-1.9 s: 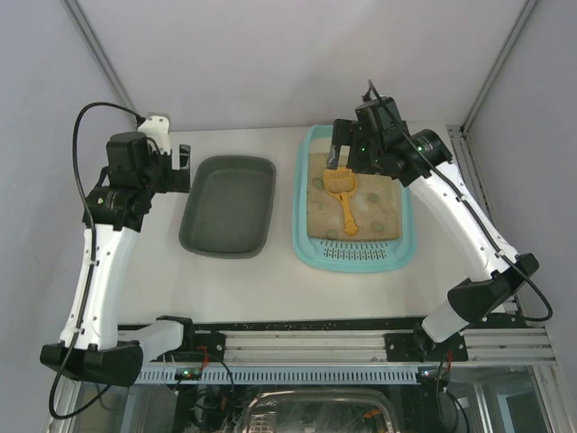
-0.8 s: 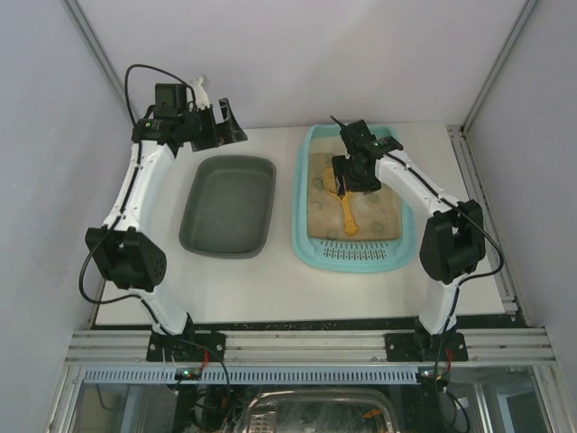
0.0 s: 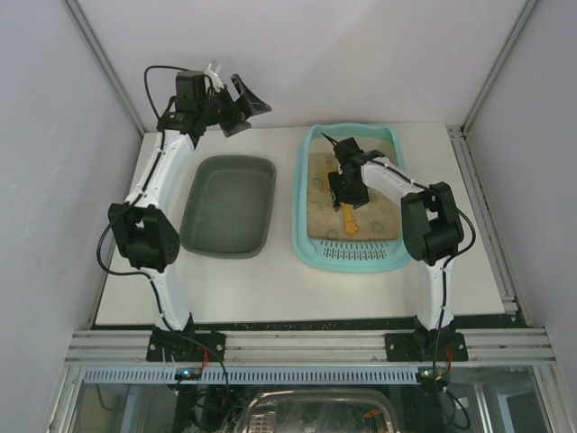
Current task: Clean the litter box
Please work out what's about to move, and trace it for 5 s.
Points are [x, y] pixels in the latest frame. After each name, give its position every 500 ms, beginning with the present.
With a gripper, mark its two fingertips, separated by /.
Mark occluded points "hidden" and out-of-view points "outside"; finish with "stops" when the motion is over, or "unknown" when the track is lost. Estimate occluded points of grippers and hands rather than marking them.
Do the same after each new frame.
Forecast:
orange slotted litter scoop: [342, 193] [339, 193] [345, 172] [333, 170] [326, 166] [323, 160] [323, 154] [321, 148] [320, 147] [323, 148] [348, 168]
robot's left gripper: [252, 124]/[270, 109] [256, 135]/[275, 121] [266, 137]/[287, 130] [288, 136]/[307, 131] [311, 143]/[325, 142] [308, 147]/[327, 147] [317, 142]/[317, 142] [310, 132]/[311, 132] [315, 136]/[315, 136] [314, 138]/[315, 137] [284, 136]/[300, 122]
robot's right gripper: [337, 210]/[353, 208] [340, 213]/[342, 213] [349, 197]/[353, 197] [339, 196]/[343, 195] [333, 190]/[337, 189] [327, 186]/[331, 185] [311, 188]/[340, 189] [309, 171]/[326, 179] [307, 171]/[317, 177] [311, 180]/[312, 181] [338, 197]/[339, 197]

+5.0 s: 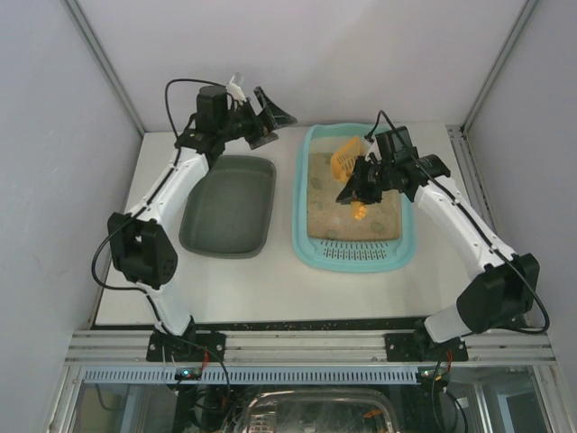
orange slotted litter scoop: [350, 170] [345, 188] [338, 192] [332, 187] [333, 190] [348, 176] [356, 171] [358, 171] [347, 163] [289, 170] [258, 209]
grey-green litter clump: [316, 183] [316, 183] [316, 183] [314, 181] [320, 186] [332, 167] [342, 161] [346, 161] [338, 156] [282, 171] [239, 203]
robot's left gripper: [280, 136]/[296, 121] [278, 178]/[298, 157] [292, 189]/[310, 168] [293, 189]/[310, 167] [293, 186]/[311, 165] [258, 159]/[280, 144] [220, 147]/[245, 133] [214, 153]/[240, 140] [191, 139]/[223, 131] [134, 153]/[165, 143] [136, 184]/[167, 174]
robot's right gripper: [340, 200]/[341, 201] [341, 218]/[342, 218] [336, 218]/[337, 219] [325, 210]/[327, 210] [326, 213]/[327, 214] [338, 204]/[339, 204] [339, 193]/[339, 194] [344, 192]/[343, 193] [345, 185]/[344, 186] [281, 200]/[282, 200] [256, 234]/[258, 233]

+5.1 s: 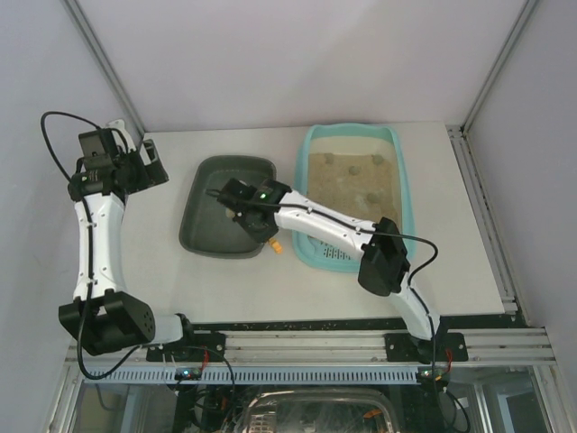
orange slotted litter scoop: [253, 222] [299, 209] [367, 194] [362, 192] [357, 191] [345, 185] [328, 193] [328, 194] [338, 192] [341, 172] [342, 168]
teal litter box with sand: [353, 198] [353, 198] [352, 196] [347, 193] [342, 190] stops
grey-green litter clump: [230, 213] hidden [220, 198] stops
grey-green litter clump: hidden [316, 206] [315, 204] [312, 198] [309, 193] [309, 193] [309, 193] [314, 191] [324, 186] [326, 163] [326, 159]
robot's left gripper: [134, 185]/[165, 175] [175, 166]/[207, 165] [268, 169]/[294, 158] [287, 195]/[309, 178] [286, 190]/[308, 173] [287, 189]/[310, 172] [287, 189]/[310, 171] [287, 188]/[310, 171] [285, 183]/[309, 169] [235, 149]/[261, 136] [227, 166]/[256, 156]
robot's right gripper: [266, 240]/[267, 238] [301, 225]/[303, 224] [357, 251]/[359, 251] [347, 252]/[349, 253] [347, 217]/[349, 218] [329, 209]/[331, 210] [329, 215]/[330, 216] [316, 220]/[317, 221] [336, 212]/[337, 213] [331, 195]/[331, 196] [332, 197]/[332, 197]

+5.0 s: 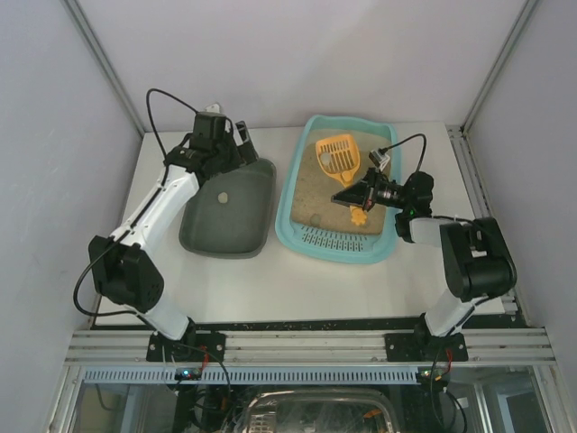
orange slotted litter scoop: [342, 168] [343, 167] [286, 160] [256, 177] [259, 195] [318, 185] [353, 202] [370, 215] [378, 217] [380, 215] [385, 209]
teal litter box with sand: [342, 189] [342, 189] [342, 189] [342, 189] [342, 189] [342, 189] [342, 189] [352, 193] [360, 196] stops
grey-green litter clump: [325, 159] [333, 166] [279, 160] [243, 185] [234, 220] [225, 237] [222, 240] stops
grey-green litter clump: hidden hidden hidden hidden [352, 165] hidden hidden [366, 169] stops
grey-green litter clump: hidden hidden hidden hidden [330, 150] hidden [331, 150] [341, 152] [347, 154] [346, 155] [343, 157]
robot's left gripper: [228, 166]/[256, 155] [212, 165]/[241, 154] [159, 178]/[180, 156] [160, 186]/[180, 162] [161, 188]/[181, 164] [199, 184]/[225, 168] [264, 177]/[291, 170] [270, 183]/[297, 176] [306, 189]/[334, 189] [304, 179]/[329, 184] [309, 179]/[316, 180]
robot's right gripper: [331, 197]/[331, 197] [335, 197]/[336, 197] [276, 174]/[277, 174] [269, 215]/[271, 214] [275, 220]/[277, 219] [305, 213]/[307, 212] [354, 235]/[356, 235] [356, 239]/[358, 239] [368, 242]/[370, 243] [367, 242]/[368, 243] [374, 238]/[375, 239]

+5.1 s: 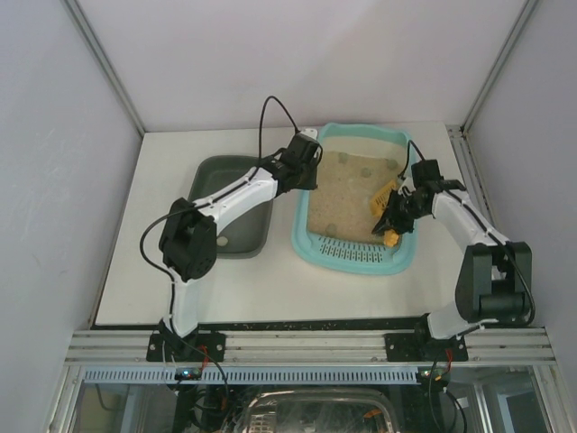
orange slotted litter scoop: [386, 207] [372, 186] [361, 189] [356, 187] [357, 188] [355, 187] [357, 181] [351, 168] [307, 165] [270, 193] [245, 214]
teal litter box with sand: [357, 199] [348, 210] stops
grey-green litter clump: [365, 172] [353, 180] [351, 180] [348, 179] [346, 182] [342, 182] [345, 177] [342, 168] [302, 162] hidden hidden
grey-green litter clump: [343, 158] [329, 167] [329, 167] [329, 167] [329, 167] [329, 167] [329, 167] [329, 167] hidden hidden [329, 167]
robot's left gripper: [307, 182]/[314, 183] [296, 198]/[303, 198] [297, 198]/[303, 198] [297, 198]/[303, 198] [296, 197]/[302, 197] [284, 192]/[312, 188] [248, 147]/[275, 139] [240, 157]/[268, 150] [198, 166]/[216, 145] [175, 175]/[186, 150] [154, 182]/[172, 159]
robot's right gripper: [375, 232]/[377, 233] [362, 207]/[363, 208] [356, 214]/[358, 214] [343, 202]/[344, 203] [342, 211]/[343, 212] [339, 213]/[340, 213] [341, 209]/[341, 209] [345, 201]/[345, 201] [298, 199]/[299, 199] [255, 214]/[257, 214] [257, 247]/[259, 245]

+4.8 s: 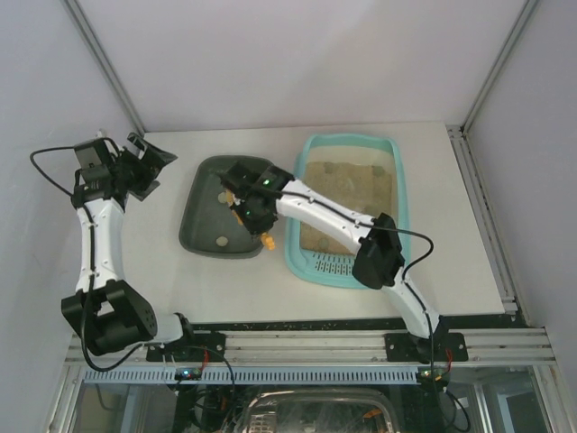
orange slotted litter scoop: [245, 212] [257, 211] [314, 183] [355, 185] [345, 189] [338, 187] [334, 182] [328, 182] [328, 181] [329, 179] [348, 158]
grey-green litter clump: [329, 167] [329, 167] hidden [329, 167] [329, 167] [328, 166] [325, 165] [322, 165] [321, 167] [321, 169] [339, 148]
robot's left gripper: [159, 181]/[174, 157] [152, 185]/[171, 163] [214, 159]/[234, 142] [278, 155]/[293, 136] [294, 149]/[309, 132] [295, 158]/[309, 140] [295, 163]/[309, 147] [292, 165]/[308, 150] [283, 169]/[299, 154] [269, 170]/[290, 160] [259, 179]/[281, 171]
robot's right gripper: [256, 239]/[258, 238] [270, 231]/[271, 230] [318, 200]/[320, 200] [344, 213]/[346, 213] [338, 214]/[339, 214] [330, 207]/[332, 207] [317, 200]/[318, 200] [309, 205]/[310, 206] [313, 212]/[314, 213] [315, 203]/[315, 204] [328, 186]/[328, 186]

